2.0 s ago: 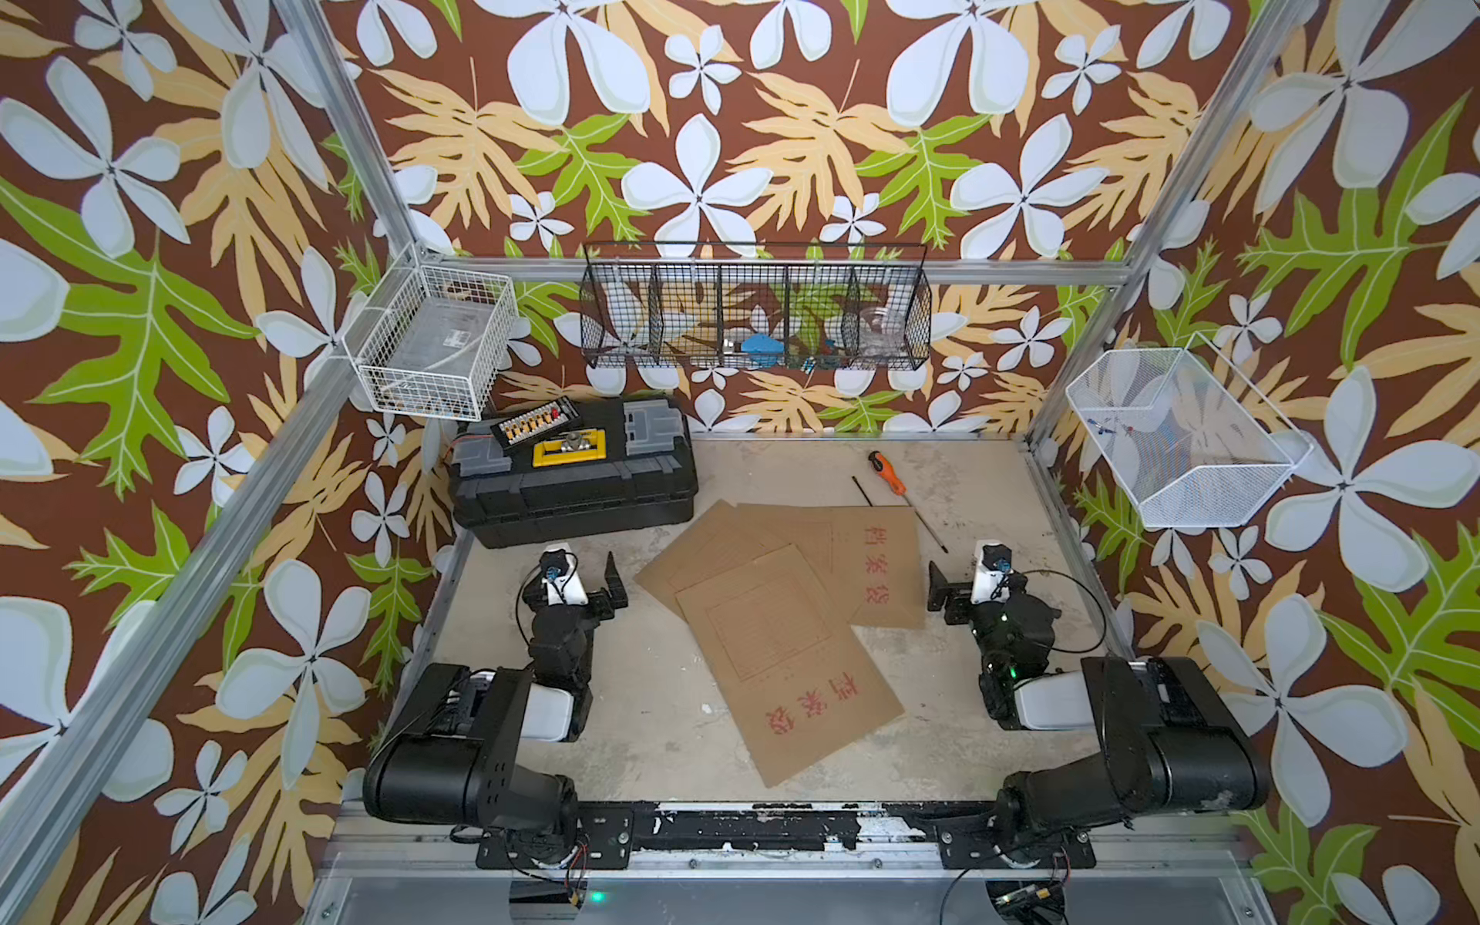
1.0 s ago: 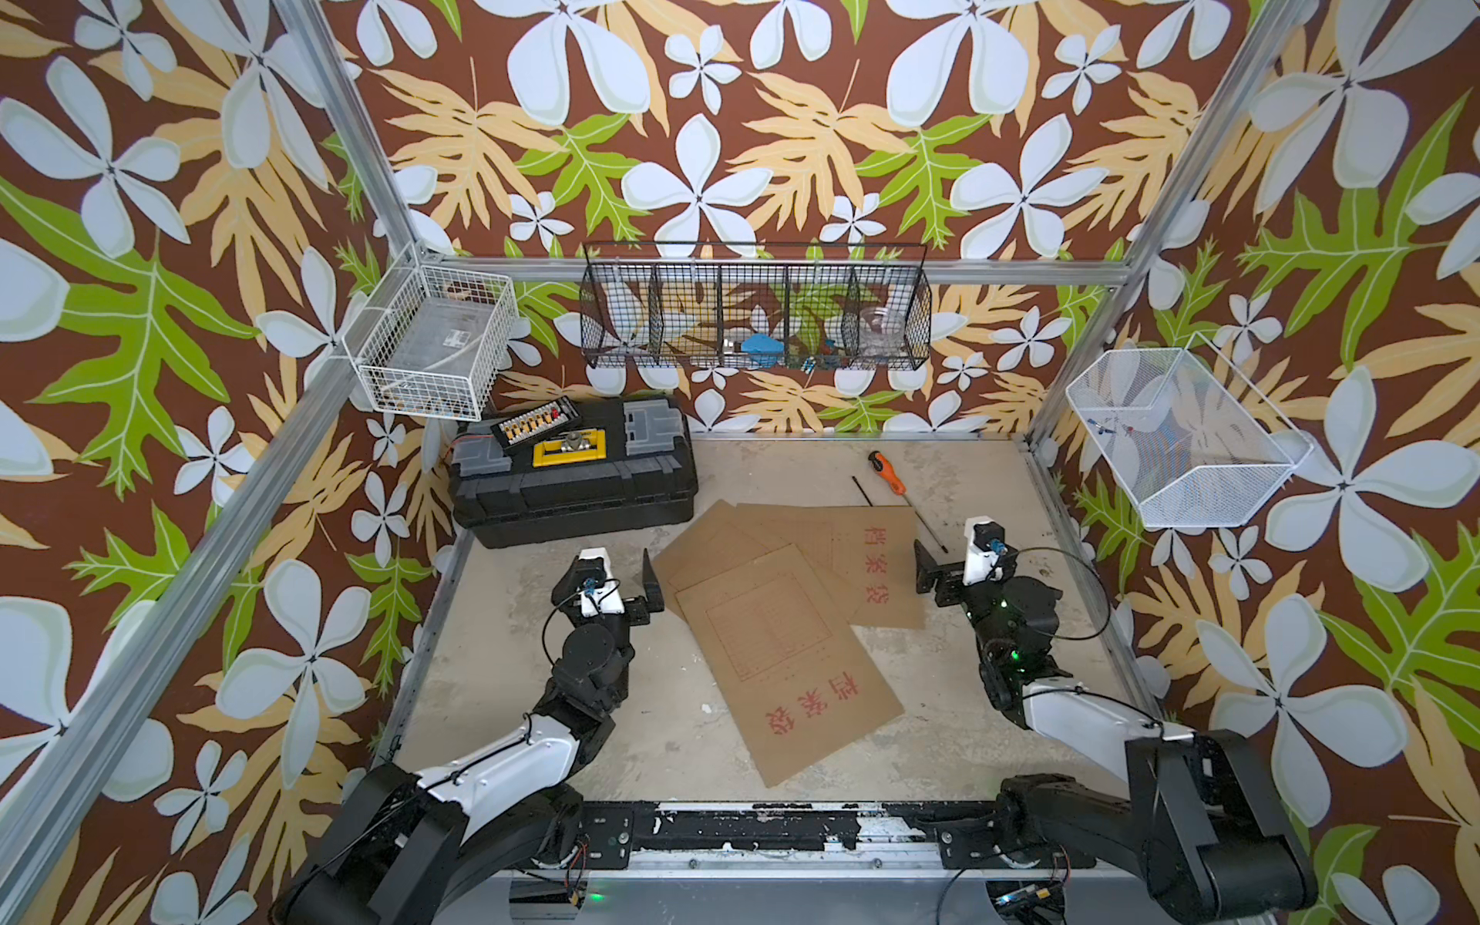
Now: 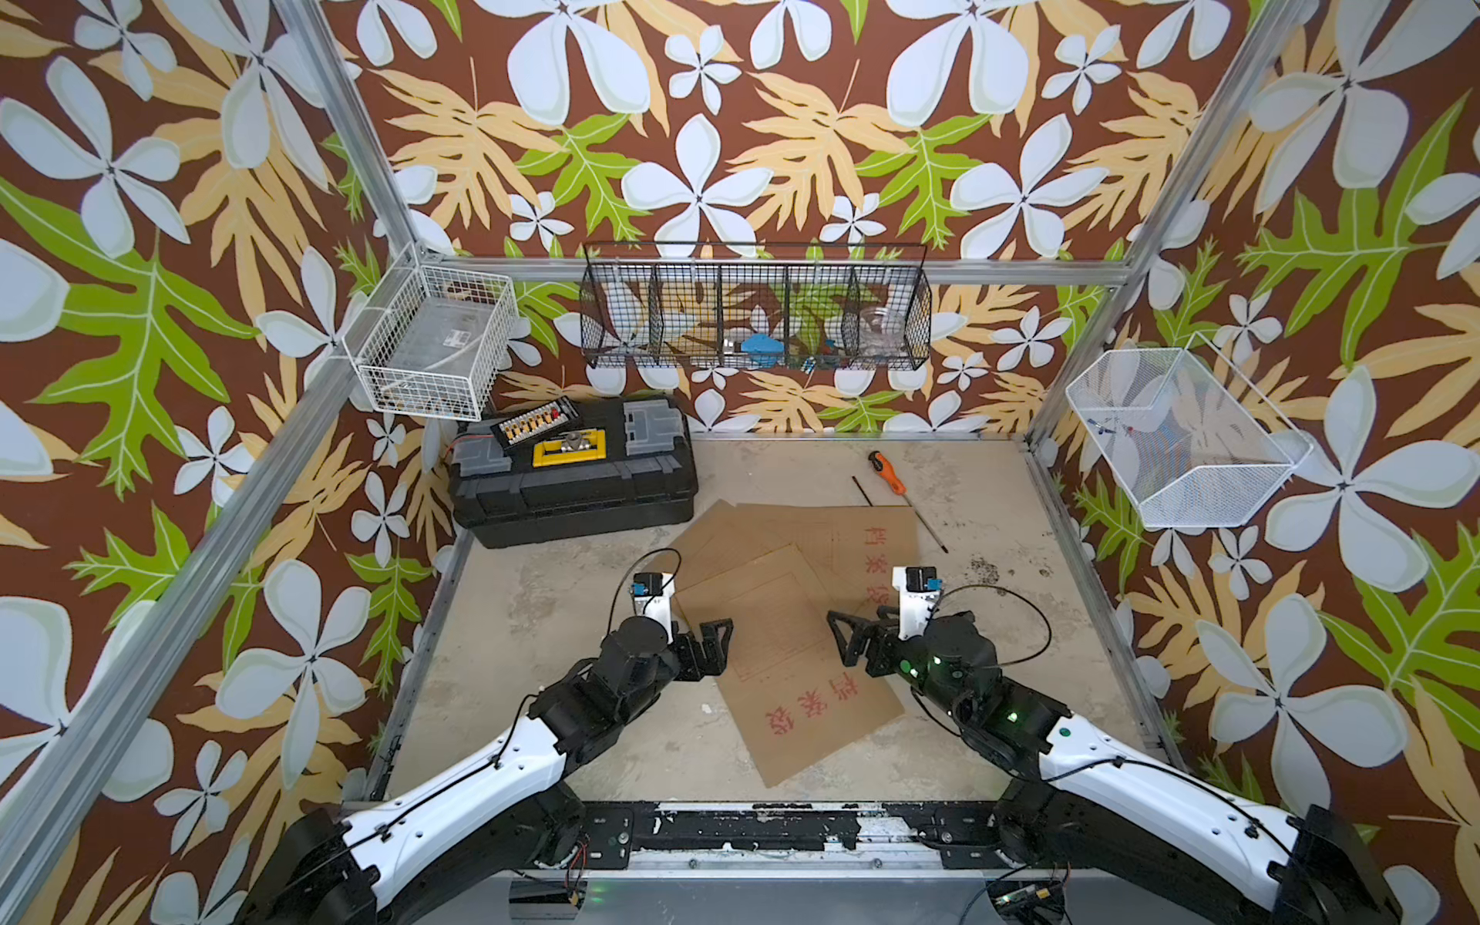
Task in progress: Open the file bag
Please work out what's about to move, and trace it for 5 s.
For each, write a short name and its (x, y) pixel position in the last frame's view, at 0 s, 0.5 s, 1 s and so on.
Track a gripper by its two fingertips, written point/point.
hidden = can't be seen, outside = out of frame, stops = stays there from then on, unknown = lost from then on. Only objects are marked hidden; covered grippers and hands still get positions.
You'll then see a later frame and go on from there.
brown paper file bag: (784, 657) (784, 657) (784, 657) (783, 657) (780, 659) (778, 663) (779, 641) (814, 573) stops
robot's left gripper: (679, 625)/(730, 624) (702, 667)/(747, 666) (708, 682)/(751, 679) (712, 692)/(752, 688) (707, 686)/(748, 682) (703, 685)/(745, 682) (694, 629)/(743, 628) (662, 561)/(722, 585) (696, 561)/(740, 610) (715, 572)/(748, 620) (732, 593)/(758, 647)
robot's right gripper: (831, 614)/(877, 609) (847, 642)/(887, 643) (844, 652)/(882, 655) (833, 651)/(864, 653) (834, 663)/(854, 666) (837, 677)/(846, 679) (843, 655)/(844, 655) (862, 577)/(862, 577) (871, 557)/(872, 558) stops

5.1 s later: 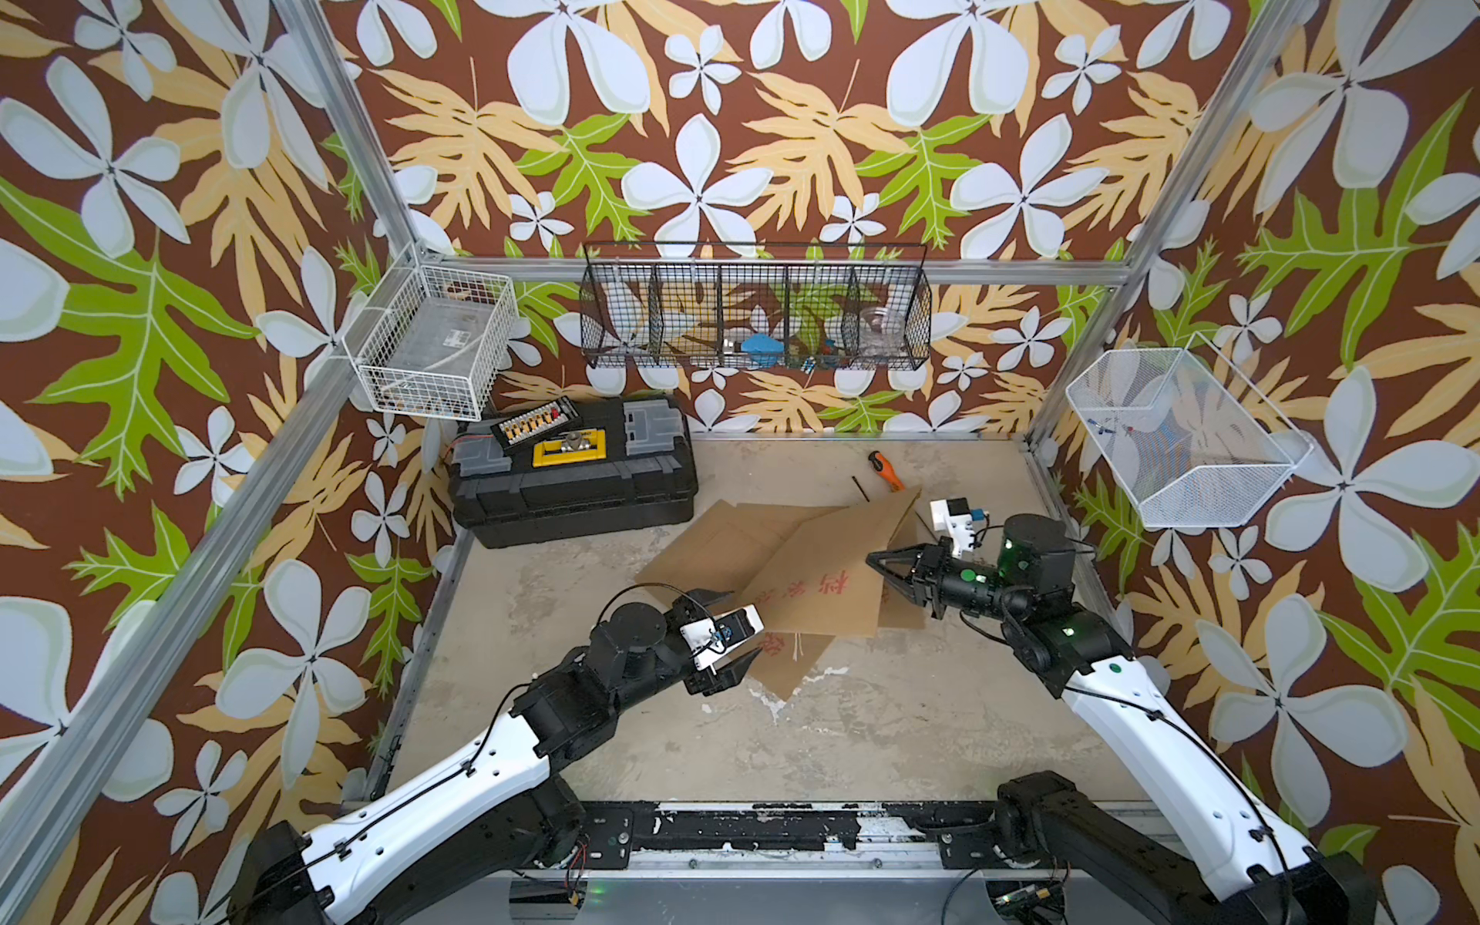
brown paper file bag: (807, 573) (804, 564) (800, 555) (794, 548) (785, 549) (804, 570) (806, 590) (805, 599) (821, 596) (841, 586) (838, 561)
robot's left gripper: (734, 595)/(759, 648) (739, 603)/(747, 619) (732, 602)/(734, 604) (705, 565)/(708, 567) (730, 581)/(732, 583) (749, 567)/(751, 569) (741, 586)/(743, 588) (743, 592)/(744, 594) (741, 597)/(742, 599) (688, 534)/(744, 577) (703, 524)/(757, 551)
robot's right gripper: (868, 559)/(868, 560) (869, 561)/(869, 562) (873, 545)/(876, 558) (937, 504)/(972, 510) (910, 538)/(957, 516) (900, 558)/(938, 505) (896, 551)/(926, 484) (856, 570)/(866, 516) (859, 562)/(859, 560) (886, 531)/(887, 529) (906, 495)/(907, 494)

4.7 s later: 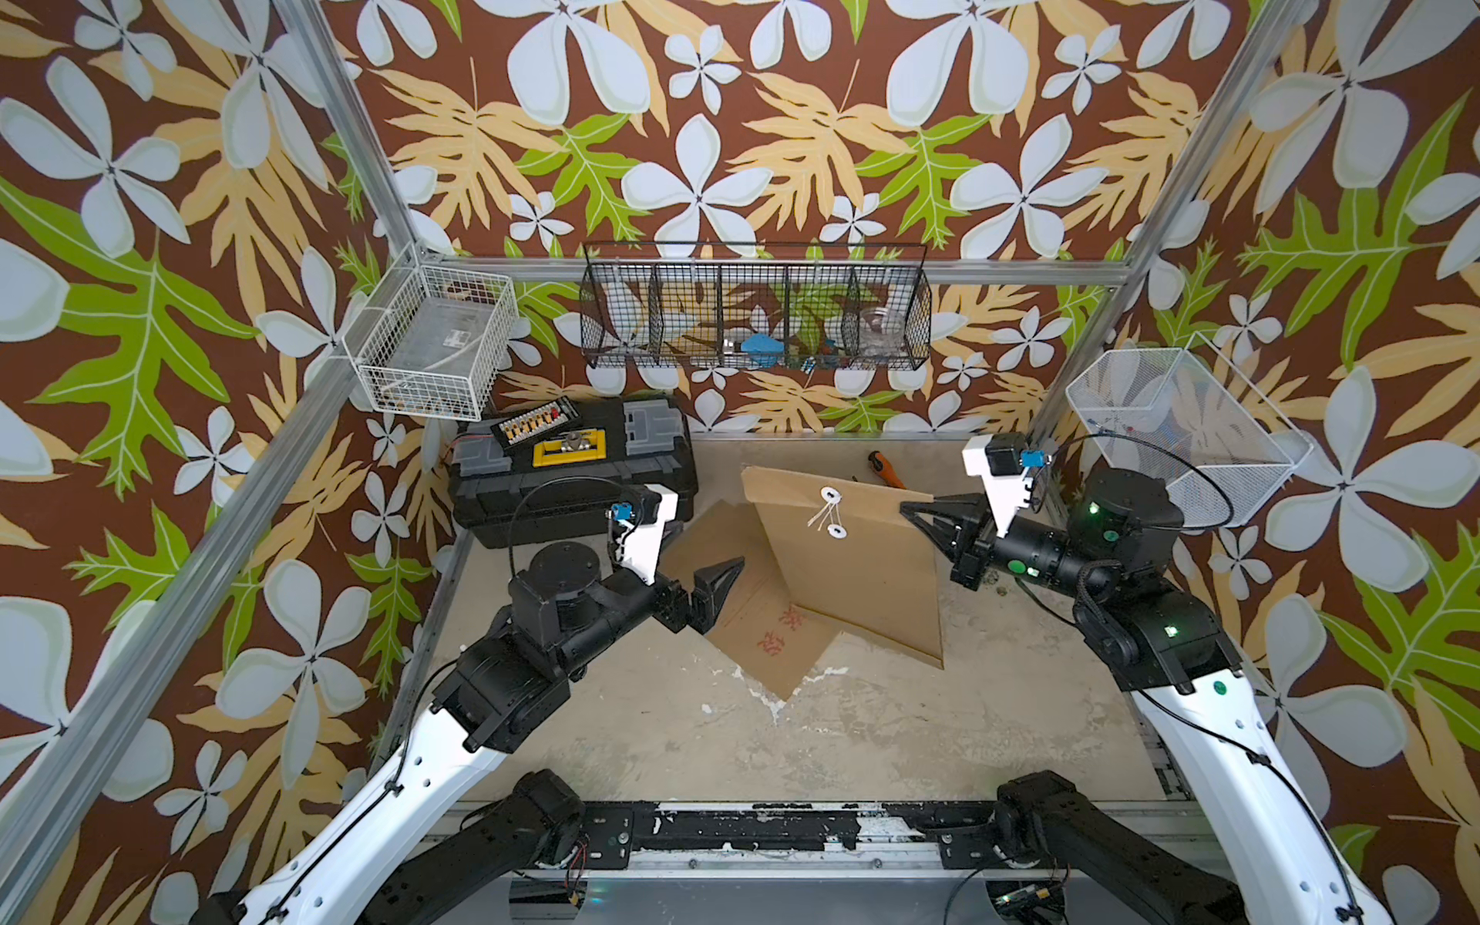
brown paper file bag: (853, 564) (828, 558) (818, 572) (816, 591) (813, 597) (808, 601) (751, 566) (734, 565) (741, 578) stops
robot's left gripper: (685, 527)/(742, 561) (703, 517)/(755, 544) (725, 520)/(752, 563) (738, 539)/(745, 575) (739, 549)/(742, 570) (741, 558)/(741, 561) (719, 526)/(721, 528) (714, 535)/(716, 537) (722, 547)/(723, 550) stops
robot's right gripper: (902, 507)/(903, 506) (910, 499)/(910, 497) (925, 503)/(925, 502) (923, 506)/(923, 505) (921, 509)/(920, 508) (922, 509)/(922, 507) (922, 511)/(940, 483) (851, 542)/(863, 517) (827, 532)/(839, 511) (823, 548)/(828, 528) (830, 541)/(832, 528)

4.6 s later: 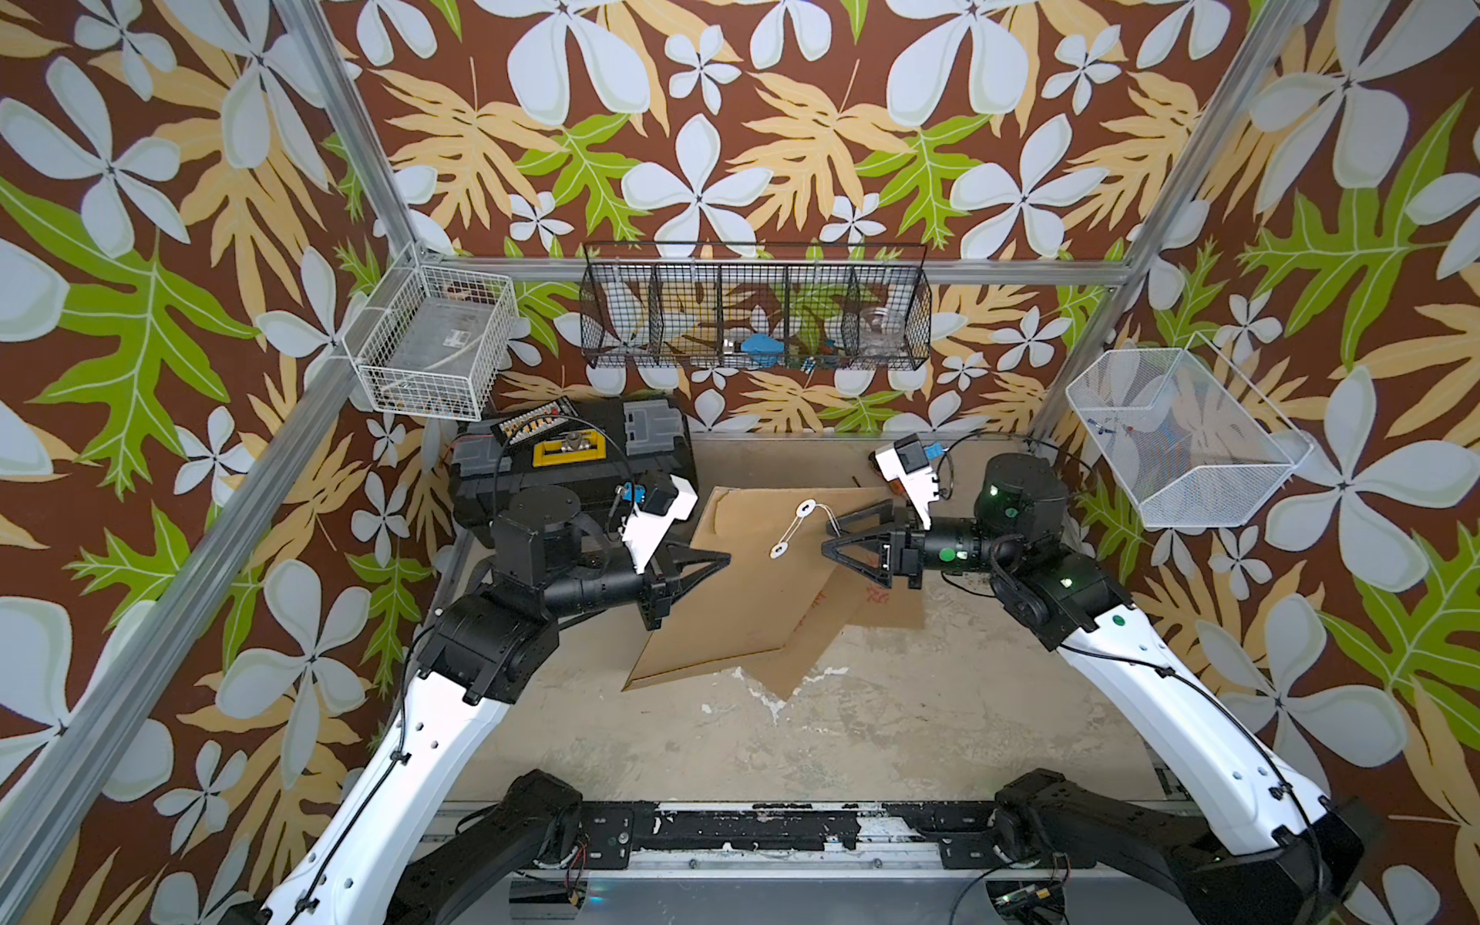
robot's left gripper: (728, 556)/(730, 558) (727, 557)/(728, 559) (726, 560)/(727, 562) (726, 557)/(727, 559) (725, 555)/(727, 557) (729, 537)/(732, 539) (716, 525)/(719, 526) (718, 530)/(720, 531) (714, 541)/(717, 542) (729, 557)/(732, 558) (732, 572)/(734, 573)
robot's right gripper: (823, 548)/(827, 529) (830, 540)/(831, 529) (829, 537)/(829, 537) (816, 545)/(816, 544) (803, 555)/(803, 554) (802, 535)/(802, 534) (782, 522)/(782, 522) (771, 482)/(771, 482) (785, 503)/(786, 502) (794, 506)/(795, 505) (811, 502)/(812, 501)

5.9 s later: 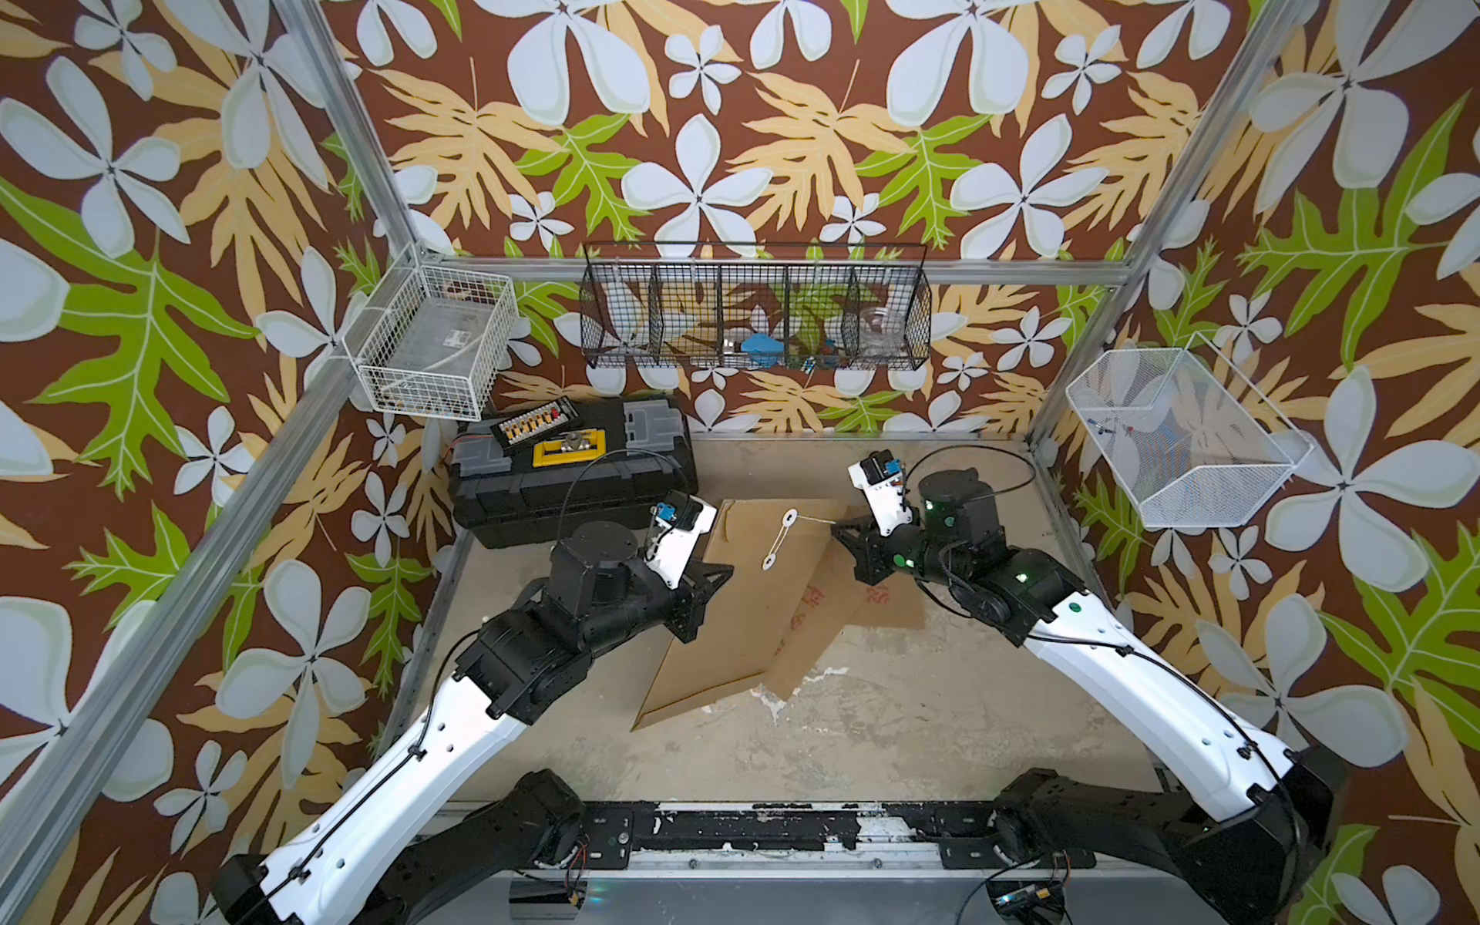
robot's left gripper: (731, 570)/(733, 572) (733, 566)/(736, 568) (739, 559)/(741, 560) (732, 552)/(735, 553) (729, 555)/(732, 556) (736, 539)/(738, 541) (740, 541)/(742, 543) (747, 554)/(749, 556) (750, 560)/(753, 562) (751, 573)/(754, 575) (750, 578)/(752, 580)
robot's right gripper: (832, 530)/(833, 530) (825, 548)/(825, 547) (798, 568)/(798, 567) (776, 576)/(776, 576) (781, 553)/(781, 553) (808, 512)/(808, 511) (817, 513)/(817, 512) (826, 499)/(826, 498) (846, 492)/(846, 491) (864, 490)/(865, 490) (877, 502)/(878, 501)

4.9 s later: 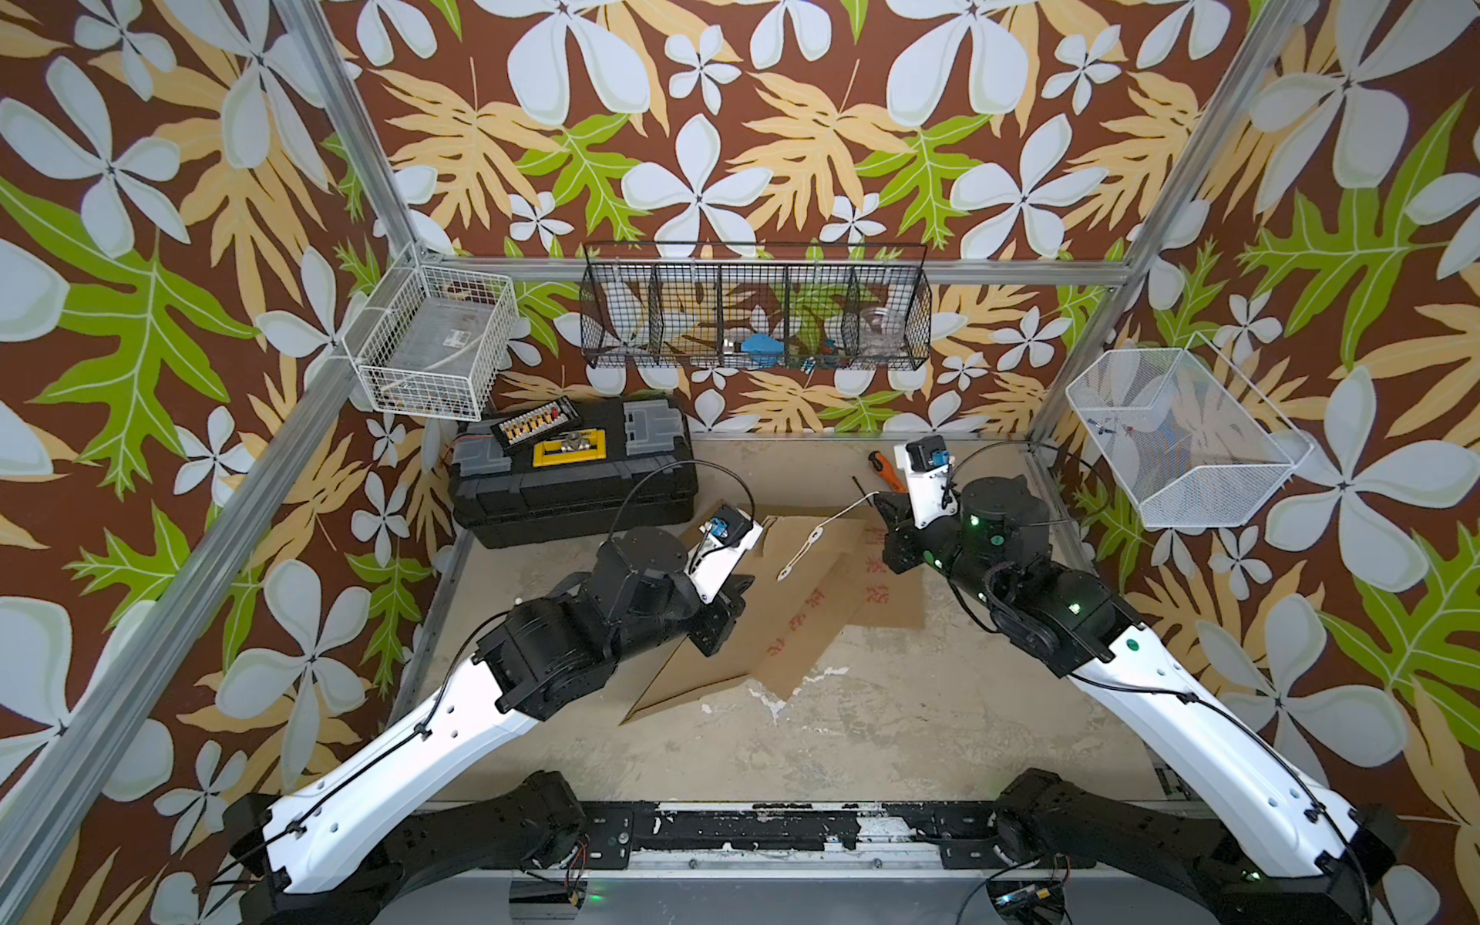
brown paper file bag: (742, 610) (767, 611) (777, 613) (778, 611) (779, 606) (779, 608) (781, 607) (780, 603) (771, 583) (774, 567) (786, 562)
robot's left gripper: (750, 579)/(753, 581) (771, 582)/(773, 584) (771, 580)/(773, 582) (769, 575)/(771, 577) (768, 573)/(770, 575) (767, 575)/(770, 577) (768, 573)/(770, 575) (767, 571)/(770, 573) (752, 547)/(755, 549) (763, 534)/(765, 535) (756, 517)/(758, 518)
robot's right gripper: (875, 498)/(876, 498) (881, 506)/(882, 505) (908, 504)/(909, 504) (897, 528)/(898, 528) (882, 556)/(882, 555) (867, 576)/(867, 575) (853, 595)/(853, 594) (827, 622)/(828, 621) (851, 588)/(852, 587) (865, 566)/(865, 566) (868, 578)/(869, 577)

